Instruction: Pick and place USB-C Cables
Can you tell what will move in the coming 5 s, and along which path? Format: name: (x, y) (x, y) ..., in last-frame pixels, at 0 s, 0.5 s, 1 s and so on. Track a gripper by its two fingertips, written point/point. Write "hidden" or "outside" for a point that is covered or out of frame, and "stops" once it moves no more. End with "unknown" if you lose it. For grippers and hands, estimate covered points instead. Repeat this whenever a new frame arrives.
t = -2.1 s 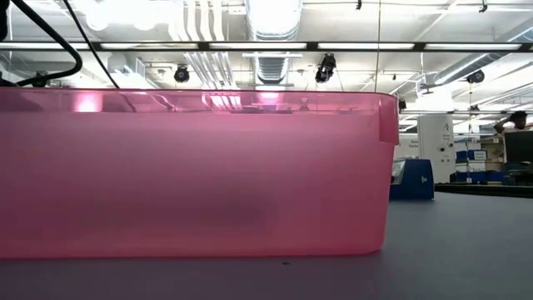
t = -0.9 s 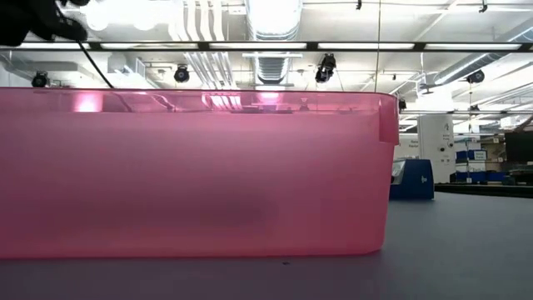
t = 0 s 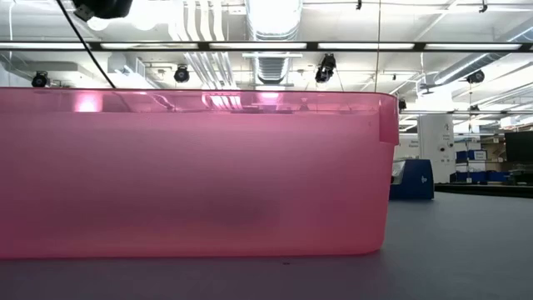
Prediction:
bundled black USB-C cable: (88, 3) (152, 22) (162, 31) (158, 66) (148, 88) (135, 83) (146, 98) hidden hidden hidden hidden
robot's left gripper: outside (186, 23)/(187, 21) (199, 31)/(199, 28) (199, 79)/(199, 76) (181, 80)/(181, 78) (175, 79)/(174, 77) (185, 106)/(184, 103) (193, 124)/(192, 122) (184, 129)/(184, 127) (181, 122)/(180, 120) (181, 129)/(180, 127)

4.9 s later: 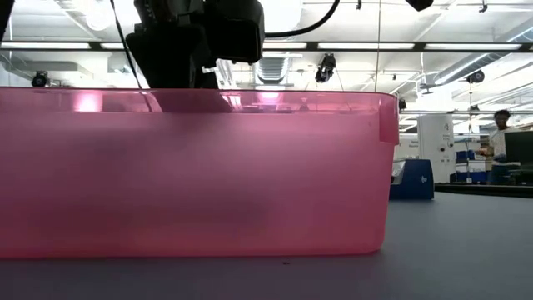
robot's left gripper: (182, 127)/(181, 125) (162, 122)/(160, 120) (153, 161)/(151, 159) (156, 162)/(146, 150) (137, 46)/(126, 26) outside (162, 2)/outside (171, 23)/(171, 18) (182, 36)/(184, 31) (186, 37)/(188, 33) (187, 38)/(189, 34)
robot's right gripper: outside outside outside outside outside outside/(344, 11) (302, 37)/(310, 50) (300, 82)/(308, 91) (296, 84)/(303, 92) (288, 82)/(295, 91) (271, 104)/(277, 113)

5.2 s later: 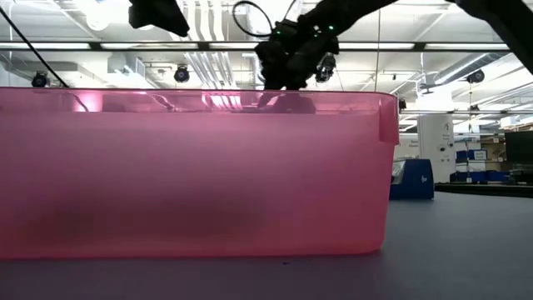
bundled black USB-C cable: hidden hidden hidden hidden hidden hidden hidden (240, 16) (271, 2) (254, 13) (259, 4)
robot's left gripper: (184, 35)/(186, 31) outside outside outside outside outside outside outside outside outside outside
robot's right gripper: (262, 106)/(268, 114) (257, 110)/(266, 117) (260, 125)/(270, 131) (252, 151)/(262, 154) (250, 186)/(260, 189) (257, 196)/(260, 197) (255, 152)/(255, 153) (253, 38)/(254, 39) outside (271, 6)/(271, 9) outside

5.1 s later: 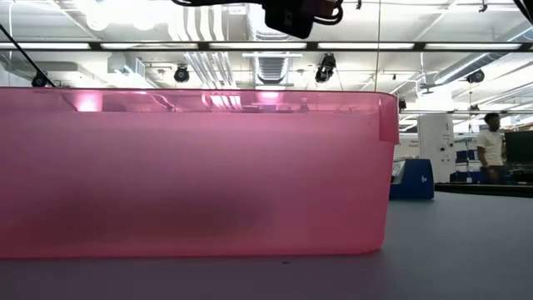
bundled black USB-C cable: (260, 2) (253, 2) (222, 28) (192, 64) hidden hidden hidden hidden hidden hidden hidden
robot's right gripper: outside outside (213, 15)/(213, 18) (210, 53)/(211, 56) (211, 58)/(212, 63) (201, 44)/(204, 72) (194, 20)/(202, 55) (267, 1)/(269, 18) outside outside outside

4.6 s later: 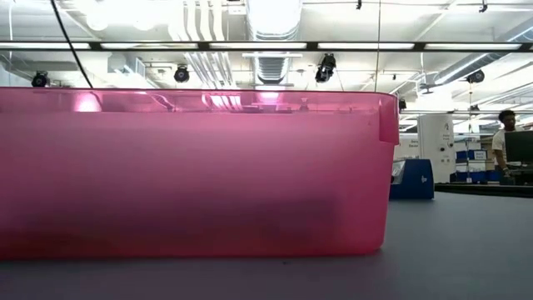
robot's left gripper: outside outside outside outside outside outside outside outside (160, 31)/(158, 24) (147, 46)/(144, 40) (147, 47)/(144, 42)
robot's right gripper: outside outside outside outside outside outside outside outside (426, 8)/(422, 14) (416, 55)/(413, 60) (412, 67)/(411, 71)

